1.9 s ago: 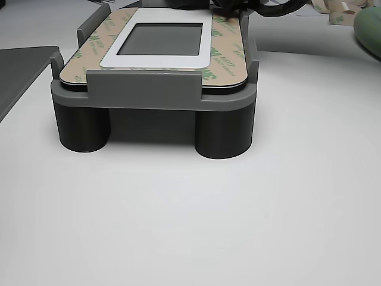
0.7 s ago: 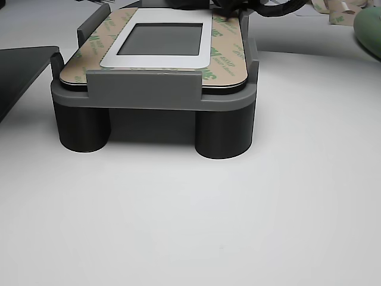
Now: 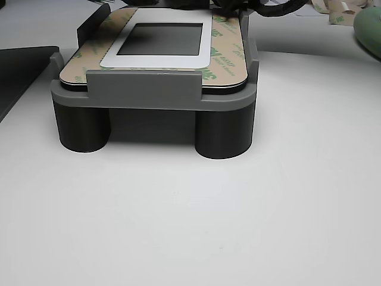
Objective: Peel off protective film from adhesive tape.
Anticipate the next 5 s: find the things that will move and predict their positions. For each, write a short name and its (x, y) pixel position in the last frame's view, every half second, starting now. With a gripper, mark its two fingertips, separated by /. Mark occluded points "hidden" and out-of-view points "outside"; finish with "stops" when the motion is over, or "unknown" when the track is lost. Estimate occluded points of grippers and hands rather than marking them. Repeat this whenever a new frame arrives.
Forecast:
left gripper: (136, 5)/(148, 5) (138, 7)/(150, 7) (140, 9)/(152, 8) (141, 11)/(153, 11) (141, 15)/(153, 15) (138, 15)/(150, 15) (137, 15)/(149, 15) (139, 15)/(151, 15) stops

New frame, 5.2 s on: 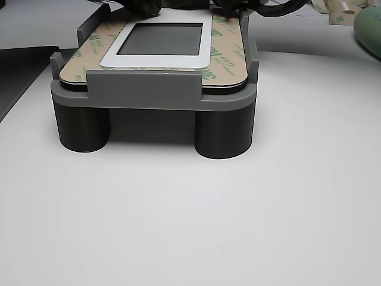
left gripper: (141, 16)/(152, 16) (137, 15)/(149, 15) (136, 11)/(148, 11) (137, 8)/(149, 8) (141, 10)/(153, 10) (141, 12)/(153, 12) (138, 13)/(150, 13) (135, 15)/(147, 15) (134, 14)/(146, 14) (132, 13)/(144, 13) (131, 13)/(143, 13)

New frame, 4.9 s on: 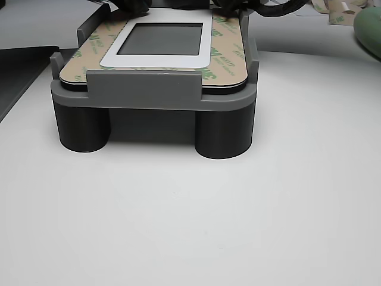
left gripper: (131, 12)/(143, 12) (130, 14)/(142, 14) (129, 15)/(141, 15) (128, 17)/(140, 16) (130, 18)/(142, 17) (134, 19)/(146, 19) (136, 20)/(147, 19) outside outside outside outside

